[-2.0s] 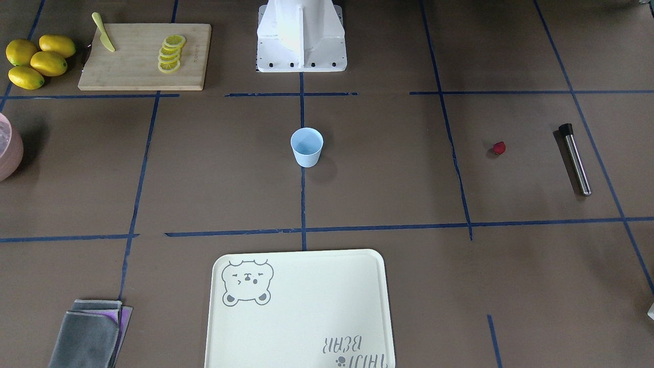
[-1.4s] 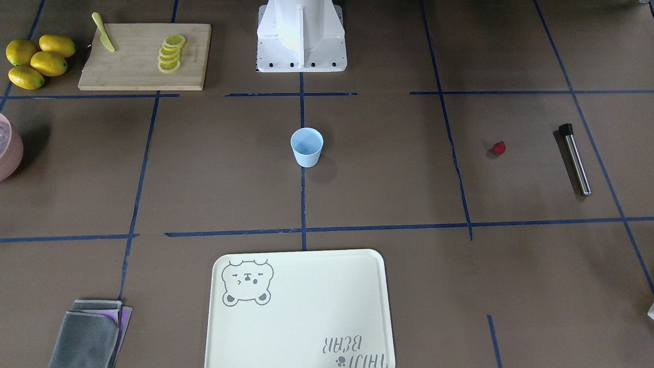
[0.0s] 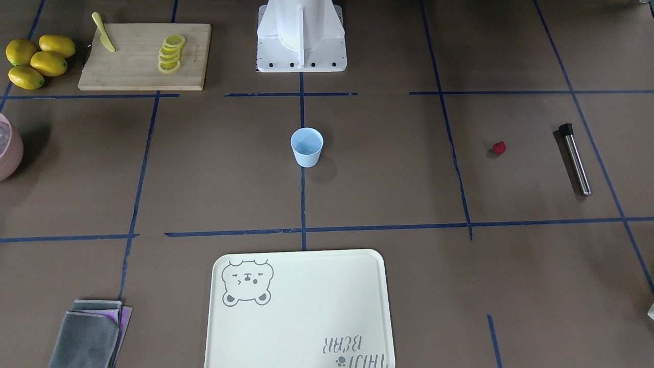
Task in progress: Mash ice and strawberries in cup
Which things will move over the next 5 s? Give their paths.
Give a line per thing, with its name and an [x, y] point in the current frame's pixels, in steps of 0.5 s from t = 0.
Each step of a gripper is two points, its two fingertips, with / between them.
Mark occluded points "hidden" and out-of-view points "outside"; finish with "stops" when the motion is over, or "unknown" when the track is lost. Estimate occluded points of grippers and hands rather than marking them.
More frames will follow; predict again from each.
clear ice cube: hidden hidden hidden hidden [11, 147] [148, 135] [235, 131] [297, 132] [300, 142] [304, 152] [305, 154]
robot's right gripper: outside outside outside outside [19, 147]/[6, 149] [157, 138]/[146, 140] [274, 127]/[264, 127] [309, 136]/[300, 135] [313, 138]/[304, 138] [325, 136]/[291, 135] [283, 144]/[242, 147]

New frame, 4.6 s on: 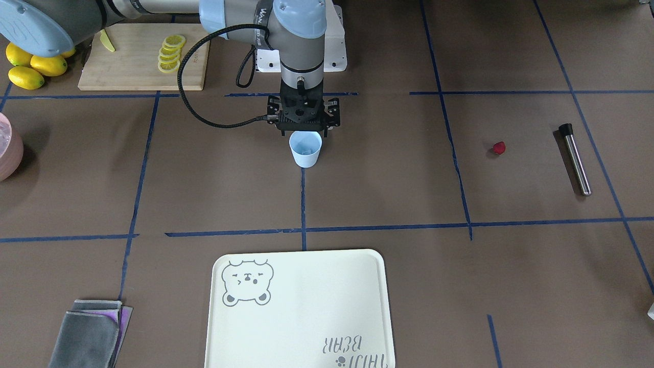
robot's right gripper: [325, 137]/[287, 136] [252, 144]/[211, 149] [115, 143]/[69, 154] [18, 134]/outside outside outside outside outside outside outside [97, 152]/[85, 155]

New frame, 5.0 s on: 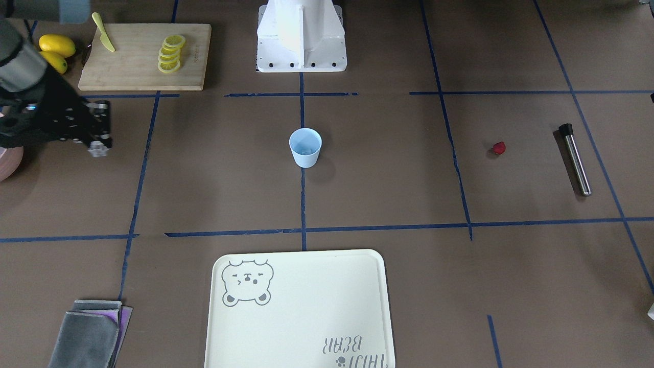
clear ice cube: [98, 149] [180, 143] [262, 137] [305, 139] [305, 149] stops
robot's right gripper: [112, 151]/[99, 153] [252, 132]/[241, 133] [307, 133]/[297, 133] [313, 136]/[301, 136] [325, 133]/[289, 134] [284, 138]/[245, 141] [168, 134]/[124, 143] [44, 130]/outside outside outside outside

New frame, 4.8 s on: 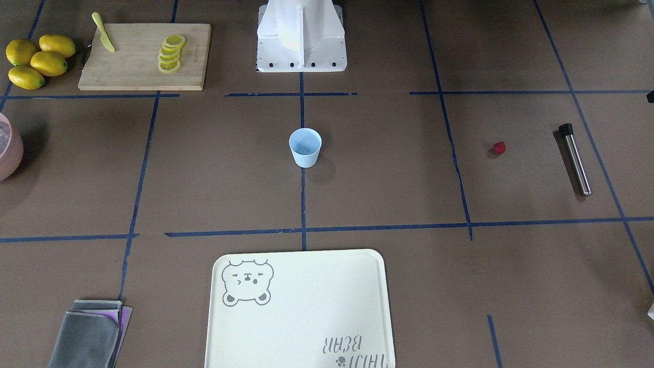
clear ice cube: hidden hidden hidden hidden hidden [34, 151] [140, 146] [246, 140] [306, 140] [307, 146] [306, 152]
robot's right gripper: outside outside outside outside outside [50, 153]/[38, 157] [181, 137]/[171, 141] [280, 128]/[270, 131] [316, 140]/[307, 142] [313, 142]/[304, 144] [322, 137]/[292, 142]

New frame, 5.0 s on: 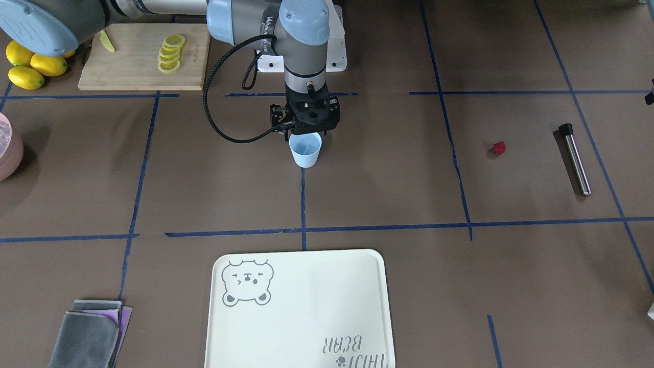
robot's left gripper: outside/[648, 101] outside/[649, 101] outside/[653, 110] outside outside/[652, 122] [624, 139]/[586, 130] [549, 146]/[514, 142] [515, 145]/[482, 142] [517, 145]/[485, 143] [514, 146]/[485, 145] [504, 147]/[490, 146]
robot's right gripper: [323, 136]/[291, 142] [314, 145]/[275, 151] [227, 182]/[182, 191] [42, 196]/outside outside outside outside outside outside outside outside

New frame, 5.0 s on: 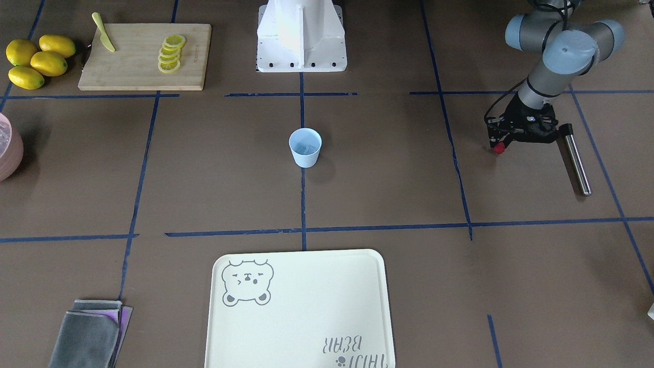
red strawberry: [499, 148] [486, 125] [471, 103] [409, 114] [347, 125] [314, 135] [309, 144] [304, 152] stops
robot's left gripper: [503, 147]/[491, 146] [495, 131]/[484, 130] [476, 101]/[464, 100] [421, 99]/[408, 98] [342, 122]/[330, 123] [311, 132]/[299, 133] [318, 131]/[290, 132] [374, 132]/[336, 130] [509, 144]/[469, 137] [605, 137]/[565, 130] [619, 152]/[582, 145]

